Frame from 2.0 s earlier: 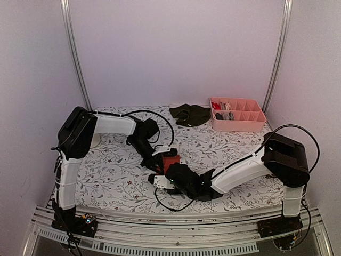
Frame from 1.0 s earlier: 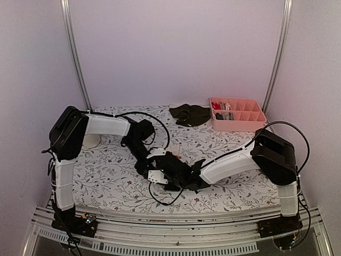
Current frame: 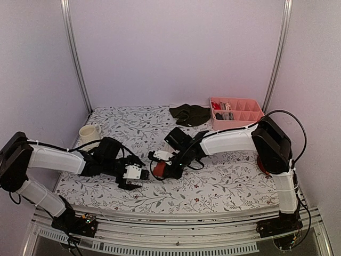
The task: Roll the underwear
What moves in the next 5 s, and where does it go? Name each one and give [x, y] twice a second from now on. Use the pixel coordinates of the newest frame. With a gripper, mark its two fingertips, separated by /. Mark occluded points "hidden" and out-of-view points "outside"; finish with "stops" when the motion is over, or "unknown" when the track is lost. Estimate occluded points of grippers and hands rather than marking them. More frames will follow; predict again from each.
robot's left gripper: [145, 166]/[141, 186] [160, 172]/[157, 187] [161, 172]/[160, 180] [161, 176]/[161, 179] [162, 176]/[162, 179] [164, 175]/[163, 176] [164, 175]/[163, 177] [164, 176]/[163, 177] [163, 176]/[162, 178] [147, 160]/[144, 177] [135, 162]/[134, 183]
robot's right gripper: [164, 176]/[165, 175] [164, 180]/[164, 179] [164, 180]/[164, 179] [164, 182]/[167, 175] [180, 157]/[193, 138] [170, 174]/[180, 147] [171, 186]/[172, 168] [168, 177]/[169, 169] [167, 176]/[167, 174] [164, 178]/[164, 176] [164, 177]/[164, 175]

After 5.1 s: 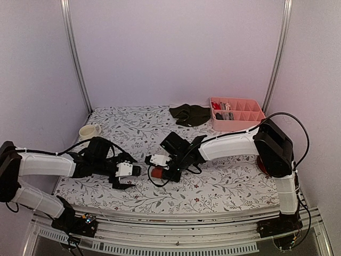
robot's left gripper: [137, 163]/[135, 185] [152, 172]/[147, 193] [157, 174]/[154, 189] [157, 179]/[155, 185] [157, 180]/[157, 181] [160, 178]/[160, 179] [161, 175]/[160, 176] [160, 173]/[160, 174] [159, 173]/[159, 173] [159, 173]/[159, 174] [156, 171]/[154, 177]
robot's right gripper: [163, 177]/[164, 176] [162, 182]/[162, 180] [161, 184]/[162, 183] [161, 184]/[162, 183] [162, 185]/[163, 181] [175, 176]/[183, 156] [180, 163]/[193, 137] [168, 181]/[174, 156] [165, 186]/[167, 169] [165, 177]/[167, 169] [164, 175]/[164, 174]

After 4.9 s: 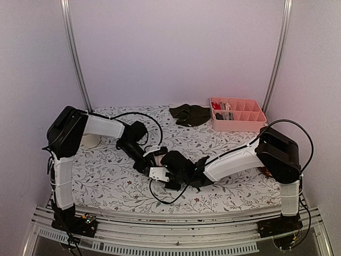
red underwear with pale waistband: [163, 166] [161, 167] [159, 170] [157, 173] [157, 174] [159, 173] [168, 173] [178, 173] [182, 174] [186, 174] [186, 174]
robot's left gripper: [157, 171]/[156, 176] [144, 155]/[143, 173] [137, 164]/[137, 187] [147, 174]/[145, 191] [151, 175]/[149, 184] [152, 179]/[152, 181] [159, 177]/[159, 179] [171, 178]/[171, 179] [176, 181]/[176, 182] [181, 180]/[181, 181] [181, 180]/[181, 181]
robot's right gripper: [164, 175]/[164, 173] [162, 176]/[162, 175] [158, 178]/[158, 177] [157, 182]/[157, 181] [157, 182]/[157, 181] [158, 182]/[159, 180] [171, 178]/[179, 163] [187, 142]/[203, 125] [189, 167]/[205, 143] [181, 197]/[185, 176] [186, 188]/[188, 174]

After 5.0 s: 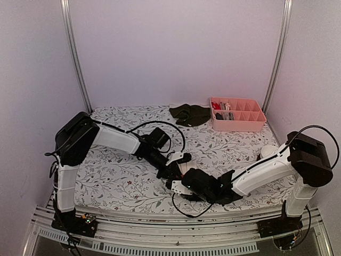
red underwear with pale waistband: [186, 174] [185, 174] hidden [182, 174] [181, 175] [179, 180] [179, 183] [183, 181] [188, 179] [190, 176] [190, 175]
robot's left gripper: [181, 180]/[181, 181] [181, 180]/[181, 181] [176, 175]/[173, 191] [162, 164]/[163, 183] [160, 167]/[160, 187] [166, 177]/[166, 194] [170, 180]/[169, 193] [172, 188]/[172, 189] [178, 184]/[178, 185] [180, 180]/[180, 181] [182, 180]/[182, 181]
robot's right gripper: [187, 188]/[189, 174] [189, 179]/[189, 177] [182, 182]/[183, 180] [183, 183]/[184, 181] [181, 182]/[182, 180] [179, 189]/[179, 187] [179, 192]/[179, 190] [179, 192]/[180, 190] [188, 182]/[196, 165] [214, 124]/[232, 117] [224, 112]/[240, 112]

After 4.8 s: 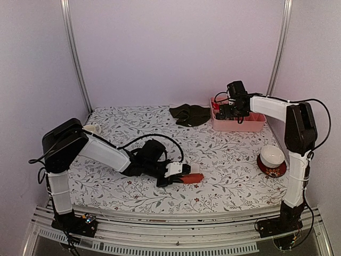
pink divided organizer box: [238, 114] [238, 114] [234, 124] [229, 134] [227, 138] stops
robot's right gripper: [223, 114]/[240, 112] [223, 114]/[237, 115] [222, 131]/[234, 131] [212, 143]/[229, 137] [192, 153]/[205, 136] [187, 172]/[195, 152] [187, 176]/[196, 159] [185, 176]/[194, 163] [193, 180]/[201, 170] [189, 180]/[194, 173] [189, 180]/[193, 173]

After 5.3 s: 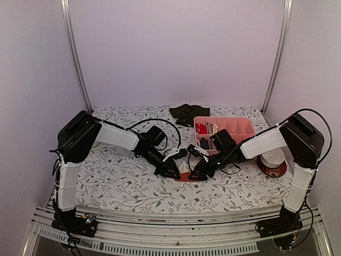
red underwear with pale waistband: [188, 174] [186, 173] [196, 152] [227, 127] [227, 126] hidden hidden [225, 130] [225, 130] hidden hidden
robot's left gripper: [179, 177]/[178, 178] [177, 177]/[176, 179] [162, 161]/[161, 175] [160, 156]/[162, 169] [160, 155]/[163, 169] [160, 155]/[163, 168] [161, 155]/[163, 168] [161, 156]/[163, 169] [161, 157]/[163, 170] [161, 157]/[163, 170] [152, 142]/[157, 155]
robot's right gripper: [189, 178]/[192, 173] [187, 177]/[188, 175] [196, 154]/[198, 151] [224, 123]/[227, 123] [227, 125]/[230, 125] [223, 126]/[226, 126] [222, 129]/[225, 130] [221, 130]/[227, 130] [222, 124]/[231, 125] [216, 124]/[228, 123] [211, 156]/[232, 152]

